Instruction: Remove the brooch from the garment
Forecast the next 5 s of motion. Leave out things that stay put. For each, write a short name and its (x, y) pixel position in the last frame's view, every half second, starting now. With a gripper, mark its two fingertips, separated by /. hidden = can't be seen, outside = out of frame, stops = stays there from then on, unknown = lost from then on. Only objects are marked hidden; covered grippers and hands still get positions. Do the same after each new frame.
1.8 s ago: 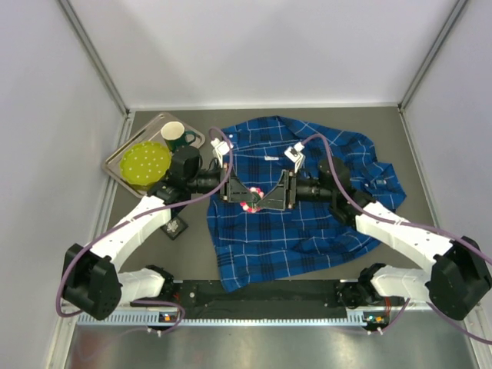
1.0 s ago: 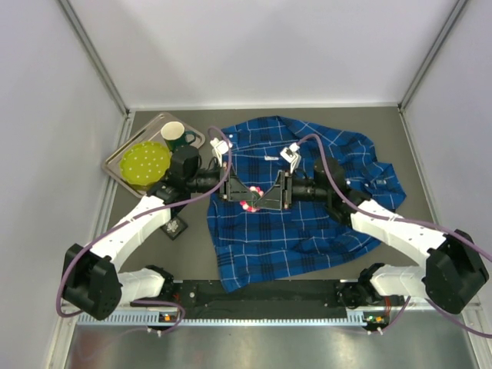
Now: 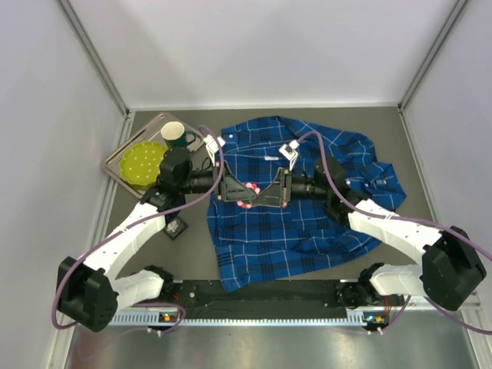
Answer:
pink flower brooch: (248, 195) (246, 194) (246, 195) (246, 195) (247, 197) (246, 196) (245, 196) (244, 195) (241, 195) (236, 199) (233, 203)
right gripper: (252, 201)/(254, 203) (252, 199)/(254, 201) (252, 199)/(254, 201) (252, 200)/(253, 202) (253, 200)/(254, 203) (253, 199)/(255, 201) (254, 197)/(255, 199) (252, 196)/(254, 199) (249, 197)/(250, 199) (244, 200)/(246, 203) (242, 204)/(243, 207)

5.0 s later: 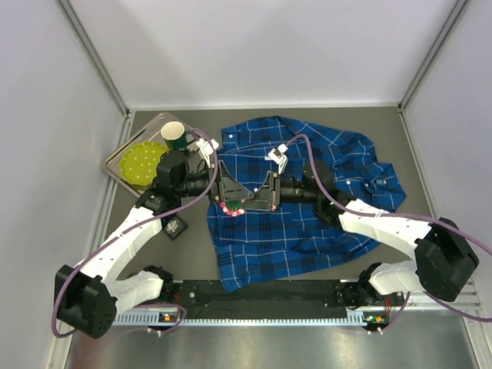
pink flower brooch: (233, 203) (244, 196) (247, 200) (247, 198) (248, 195) (249, 193) (248, 193) (248, 194) (248, 194) (250, 188) (239, 185)
left gripper: (254, 194)/(251, 197) (247, 188)/(245, 191) (247, 194)/(245, 197) (248, 198)/(247, 200) (249, 197)/(247, 200) (249, 196)/(247, 199) (250, 196)/(248, 198) (250, 196)/(249, 198) (251, 196)/(250, 198) (236, 182)/(233, 185) (226, 173)/(215, 195)
right gripper: (241, 204)/(243, 207) (251, 199)/(253, 201) (254, 201)/(256, 204) (254, 200)/(256, 202) (256, 197)/(258, 199) (257, 195)/(258, 198) (256, 195)/(258, 198) (256, 196)/(258, 198) (256, 197)/(258, 199) (258, 191)/(259, 193) (247, 187)/(248, 190)

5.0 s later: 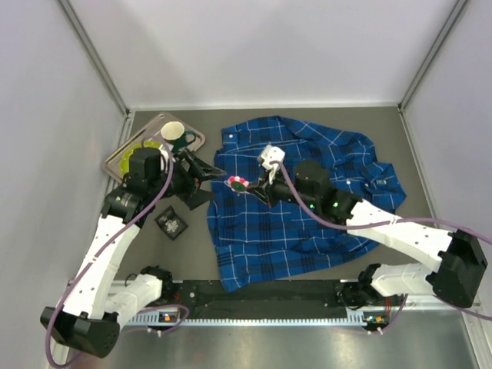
pink flower brooch: (238, 184) (225, 188) (225, 187) (224, 186) (224, 186) (226, 187) (228, 188) (228, 188) (228, 188) (227, 189) (220, 191)
left gripper: (226, 173)/(214, 196) (224, 176)/(220, 199) (221, 179)/(218, 194) (218, 182)/(217, 189) (220, 183)/(218, 187) (222, 184)/(220, 188) (224, 185)/(222, 188) (224, 186)/(222, 189) (224, 186)/(221, 189) (222, 186)/(218, 190) (197, 182)/(182, 205)
right gripper: (246, 187)/(247, 190) (234, 188)/(234, 191) (232, 188)/(232, 191) (230, 188)/(230, 191) (229, 191)/(230, 194) (230, 196)/(232, 199) (233, 201)/(235, 203) (234, 194)/(236, 197) (236, 187)/(237, 190) (235, 187)/(237, 190) (229, 189)/(230, 192)

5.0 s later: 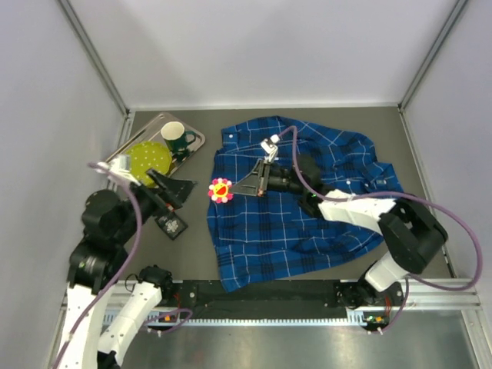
pink flower brooch: (221, 191) (193, 211) (177, 223) (174, 227) stops
left gripper: (197, 182)/(182, 204) (182, 184)/(174, 208) (177, 185)/(172, 210) (180, 186)/(175, 212) (183, 187)/(175, 213) (184, 188)/(176, 214) (186, 189)/(176, 215) (188, 190)/(178, 215) (192, 186)/(181, 210) (197, 183)/(185, 205) (200, 179)/(187, 201)
right gripper: (229, 189)/(231, 192) (200, 209)/(202, 211) (184, 221)/(186, 223) (181, 224)/(183, 226) (180, 224)/(182, 227) (180, 224)/(181, 227) (179, 224)/(181, 227) (181, 223)/(185, 227) (213, 212)/(218, 218) (245, 202)/(252, 208) (277, 198)/(284, 206)

